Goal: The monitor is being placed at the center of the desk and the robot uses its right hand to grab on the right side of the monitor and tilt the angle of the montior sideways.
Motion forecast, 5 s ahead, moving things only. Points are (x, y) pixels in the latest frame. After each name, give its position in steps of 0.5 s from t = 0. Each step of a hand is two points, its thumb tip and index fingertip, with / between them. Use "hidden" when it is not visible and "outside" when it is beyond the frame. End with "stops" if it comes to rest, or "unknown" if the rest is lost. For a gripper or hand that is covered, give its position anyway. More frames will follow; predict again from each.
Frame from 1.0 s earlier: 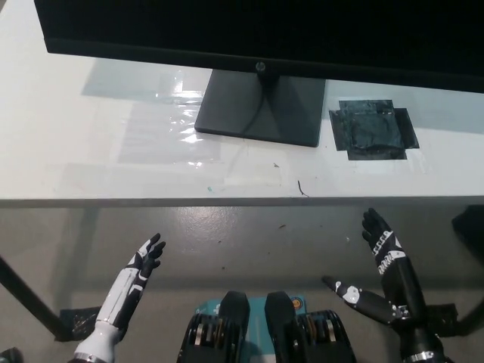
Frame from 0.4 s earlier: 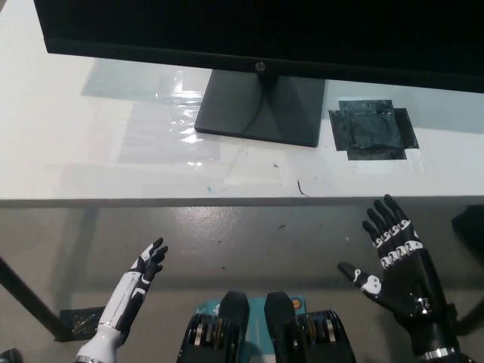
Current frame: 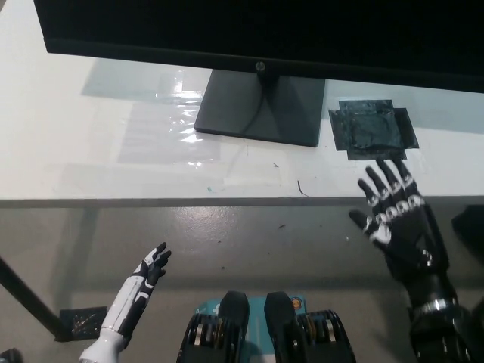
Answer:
left robot hand: (163, 272)/(170, 252) (165, 281)/(172, 261) (166, 278)/(174, 259) (166, 281)/(175, 262) (166, 281)/(175, 262) (166, 281)/(175, 262) (166, 281)/(173, 262) (167, 281)/(175, 262) (169, 283)/(178, 264) (172, 283)/(181, 264) (174, 283)/(183, 265)
right robot hand: (351, 214)/(394, 156) (396, 130)/(393, 82) (377, 108)/(363, 70) (347, 106)/(341, 101) (349, 82)/(347, 82) (361, 48)/(358, 66) (349, 62)/(353, 73) (349, 62)/(355, 73) (349, 59)/(358, 70) (349, 51)/(371, 65) (348, 44)/(390, 60)

